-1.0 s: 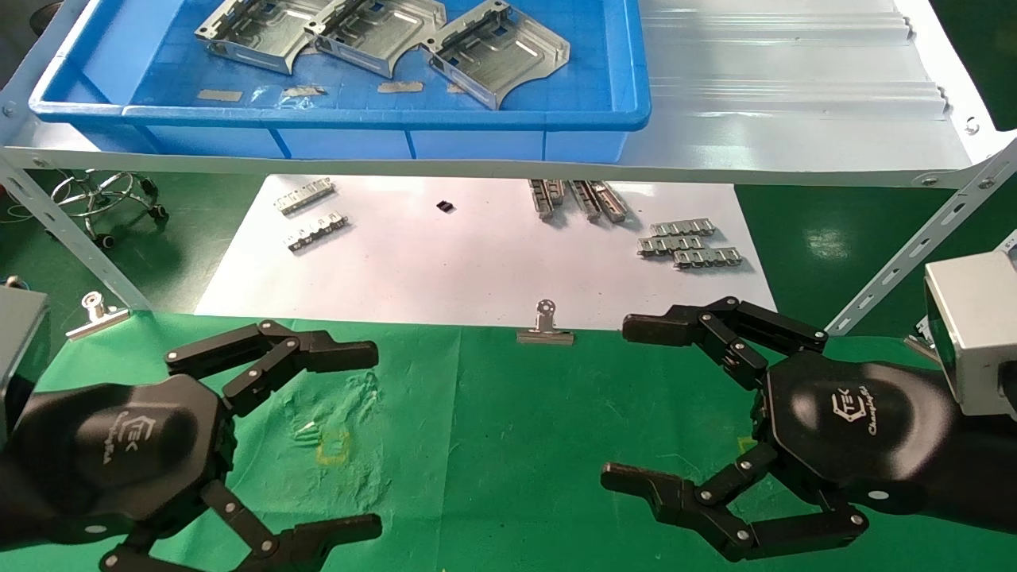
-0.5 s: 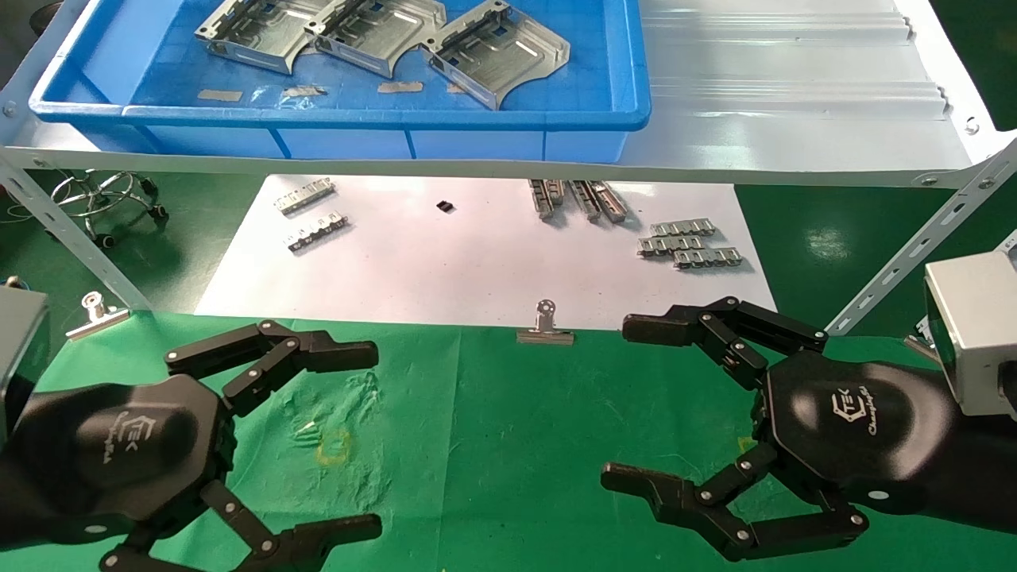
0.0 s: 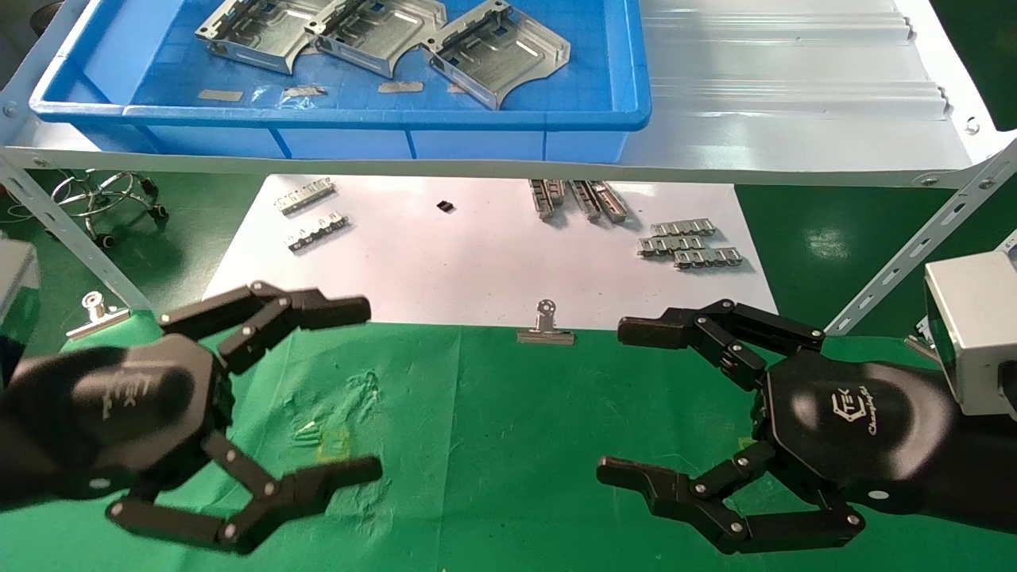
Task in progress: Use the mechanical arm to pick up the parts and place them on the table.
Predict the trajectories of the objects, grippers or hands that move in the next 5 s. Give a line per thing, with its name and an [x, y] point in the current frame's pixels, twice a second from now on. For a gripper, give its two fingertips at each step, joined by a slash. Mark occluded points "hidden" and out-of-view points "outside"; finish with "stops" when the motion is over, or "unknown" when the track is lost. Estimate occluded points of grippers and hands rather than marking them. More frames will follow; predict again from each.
silver metal bracket: [265, 27] [265, 27] [265, 27] [265, 27] [265, 27] [265, 27] [264, 27] [246, 10] [269, 8] [329, 74] [331, 257]
left gripper: [369, 310]/[380, 469] [340, 211]/[347, 321] [311, 113]/[315, 173] [283, 14]/[283, 25] [272, 16]/[272, 25] [265, 16]/[267, 25] [255, 9]/[259, 17] outside outside [316, 30]/[326, 32] [345, 189]/[355, 203]
right gripper: [618, 331]/[597, 469] [608, 348]/[593, 444] [598, 365]/[589, 420] [588, 383]/[585, 396] stops

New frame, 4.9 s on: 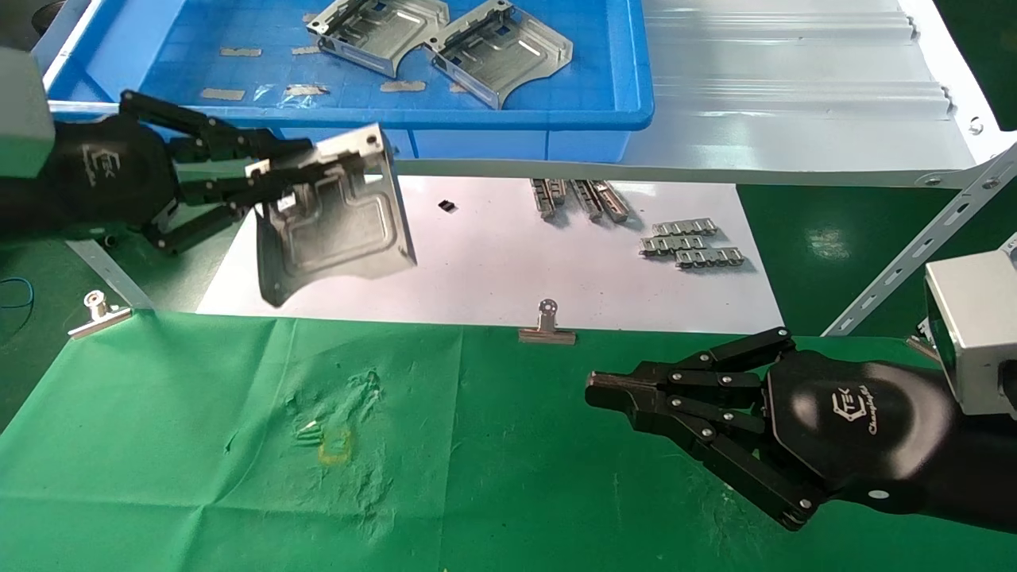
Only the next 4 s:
silver metal bracket: [331, 216] [335, 419] [329, 451] [324, 475] [323, 469] stops
left gripper: [346, 148]/[358, 161] [338, 354]/[343, 373] [335, 390]/[339, 410] [331, 415]/[334, 438] [328, 391]/[328, 435] [331, 362]/[332, 433] [343, 334]/[353, 432] [356, 321]/[370, 437] [366, 326]/[378, 459]
right gripper: [588, 383]/[585, 396] [588, 383]/[585, 396] [588, 383]/[585, 396] [588, 383]/[585, 396] [588, 383]/[585, 396] [588, 381]/[584, 397] [590, 370]/[582, 408] [604, 343]/[586, 445] [620, 331]/[599, 470]

